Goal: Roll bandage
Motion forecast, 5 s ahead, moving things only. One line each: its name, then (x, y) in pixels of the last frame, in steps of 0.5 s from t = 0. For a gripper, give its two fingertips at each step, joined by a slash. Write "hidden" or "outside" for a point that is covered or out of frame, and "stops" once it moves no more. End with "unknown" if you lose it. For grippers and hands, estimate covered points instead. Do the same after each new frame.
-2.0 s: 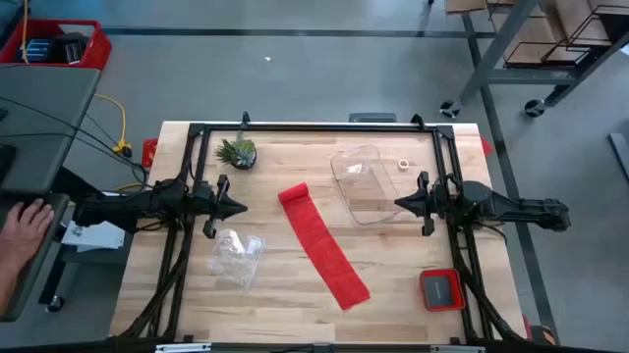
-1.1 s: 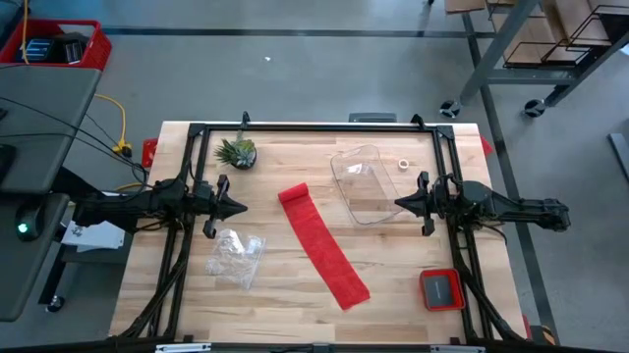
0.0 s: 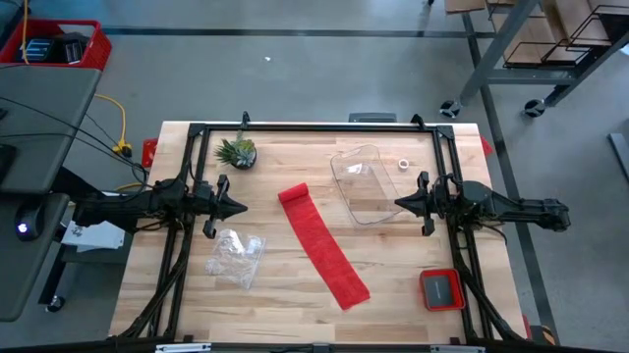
robot's left gripper: (247, 210)/(247, 210) (247, 210)/(247, 210) (247, 210)/(247, 210) (247, 210)/(247, 210) (245, 201)/(245, 201) (267, 174)/(267, 174) (314, 169)/(314, 170) (310, 145)/(309, 147) (301, 156)/(301, 156) (286, 153)/(286, 153) (285, 156)/(285, 156)
robot's right gripper: (394, 202)/(394, 202) (394, 202)/(394, 202) (394, 202)/(394, 202) (394, 202)/(394, 202) (394, 202)/(394, 202) (394, 202)/(394, 202) (394, 191)/(394, 191) (401, 184)/(401, 184) (475, 145)/(475, 145) (381, 211)/(381, 211) (391, 229)/(391, 229)

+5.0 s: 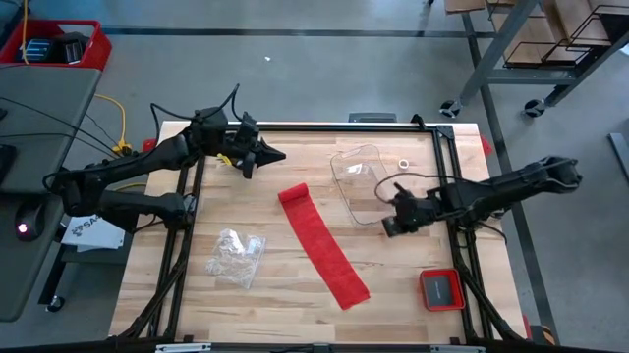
clear plastic container: (368, 184) (359, 168) (353, 158) stops
robot's left gripper: (285, 156)/(285, 156) (275, 167)/(275, 167) (281, 180)/(281, 180) (289, 186)/(293, 196) (290, 184)/(293, 197) (285, 192)/(288, 200) (283, 204)/(284, 206) (281, 205)/(282, 207) (284, 202)/(285, 204) (280, 200)/(282, 202) (274, 207)/(275, 208)
robot's right gripper: (391, 229)/(391, 229) (390, 191)/(390, 191) (390, 165)/(390, 165) (407, 165)/(407, 165) (409, 161)/(409, 161) (401, 176)/(401, 176) (374, 235)/(374, 235) (354, 284)/(354, 284) (351, 302)/(351, 302) (352, 287)/(352, 287) (359, 280)/(359, 280)

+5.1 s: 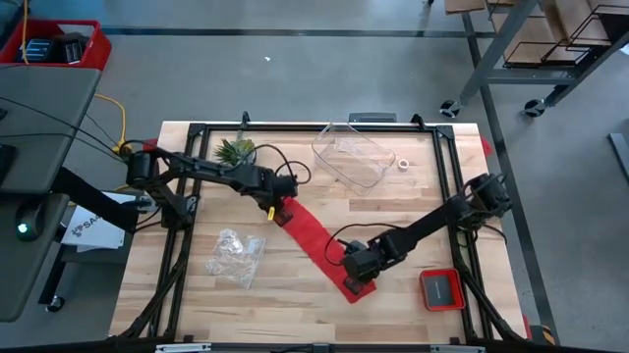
red bandage: (323, 246) (325, 241) (321, 237) (319, 235) (316, 232) (316, 231) (316, 231) (316, 231) (317, 232) (322, 233) (323, 233)
robot's left gripper: (274, 208)/(275, 210) (267, 215)/(268, 216) (255, 220)/(257, 221) (253, 227)/(255, 228) (252, 225)/(257, 226) (245, 212)/(255, 215) (238, 208)/(247, 212) (247, 214)/(247, 215) (252, 219)/(252, 219) (283, 218)/(283, 218) (271, 210)/(271, 210)
robot's right gripper: (359, 277)/(359, 277) (370, 262)/(370, 262) (369, 252)/(369, 252) (367, 236)/(367, 236) (366, 223)/(366, 223) (364, 218)/(364, 218) (366, 212)/(366, 212) (376, 209)/(376, 209) (380, 208)/(380, 208) (381, 202)/(381, 202) (379, 225)/(379, 225)

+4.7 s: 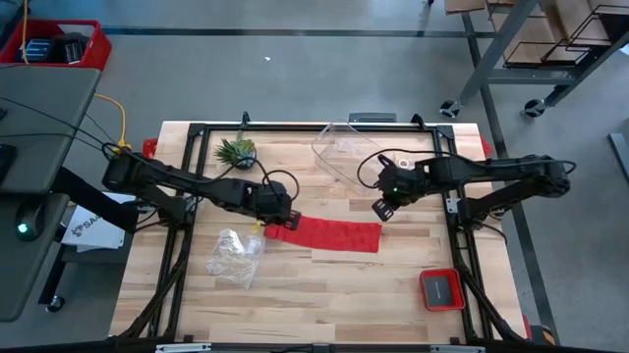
red bandage: (323, 233) (323, 233) (324, 232) (326, 233) (329, 234) (329, 234) (329, 234) (329, 234) (330, 234) (339, 235) (343, 235)
robot's left gripper: (285, 216)/(285, 216) (269, 204)/(269, 204) (269, 201)/(269, 201) (270, 200)/(270, 200) (264, 200)/(264, 200) (256, 215)/(256, 215) (256, 219)/(256, 219) (261, 220)/(261, 220) (268, 224)/(268, 224) (296, 220)/(296, 220) (284, 215)/(284, 215)
robot's right gripper: (383, 201)/(383, 201) (372, 239)/(372, 239) (367, 239)/(367, 239) (379, 245)/(379, 245) (368, 234)/(368, 234) (317, 227)/(317, 227) (316, 231)/(316, 231) (320, 236)/(320, 236) (321, 235)/(321, 235) (321, 235)/(321, 235) (326, 231)/(326, 231)

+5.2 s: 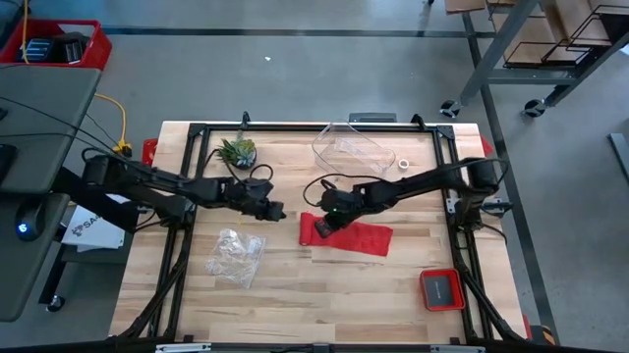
red bandage: (345, 235) (345, 235) (346, 236) (348, 237) (351, 237) (354, 237) (354, 237) (354, 237) (356, 237) (357, 237) (370, 239)
robot's left gripper: (285, 217)/(285, 217) (288, 228)/(288, 228) (287, 228)/(287, 228) (295, 232)/(295, 232) (321, 229)/(321, 229) (317, 221)/(317, 221) (301, 228)/(301, 228) (303, 228)/(303, 228) (304, 232)/(304, 232) (308, 235)/(308, 235) (341, 231)/(341, 231)
robot's right gripper: (324, 227)/(324, 227) (343, 239)/(343, 239) (348, 243)/(348, 243) (349, 243)/(349, 243) (348, 243)/(348, 243) (354, 238)/(354, 238) (361, 241)/(361, 241) (365, 239)/(365, 239) (373, 239)/(373, 239) stops

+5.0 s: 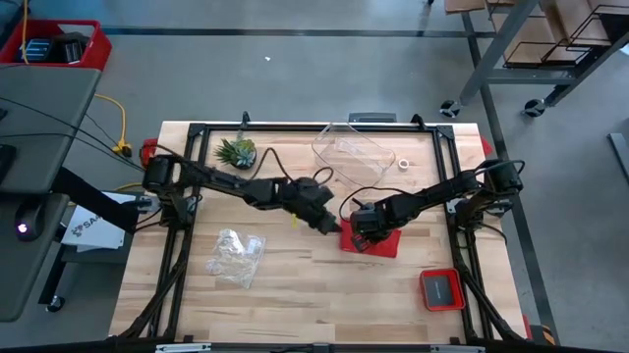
red bandage: (370, 239) (376, 239) (376, 240) (374, 239) (374, 239) (374, 239) (375, 239) (380, 241) (384, 242) stops
robot's left gripper: (341, 231)/(341, 231) (332, 217)/(332, 217) (327, 214)/(327, 214) (327, 216)/(327, 216) (335, 228)/(335, 228) (342, 231)/(342, 231) (353, 233)/(353, 233) (374, 234)/(374, 234) (377, 228)/(377, 228) (364, 218)/(364, 218) (348, 203)/(348, 203)
robot's right gripper: (371, 239)/(371, 239) (373, 237)/(373, 237) (376, 235)/(376, 235) (388, 250)/(388, 250) (393, 249)/(393, 249) (392, 246)/(392, 246) (390, 247)/(390, 247) (390, 240)/(390, 240) (403, 228)/(403, 228) (390, 225)/(390, 225) (395, 225)/(395, 225)

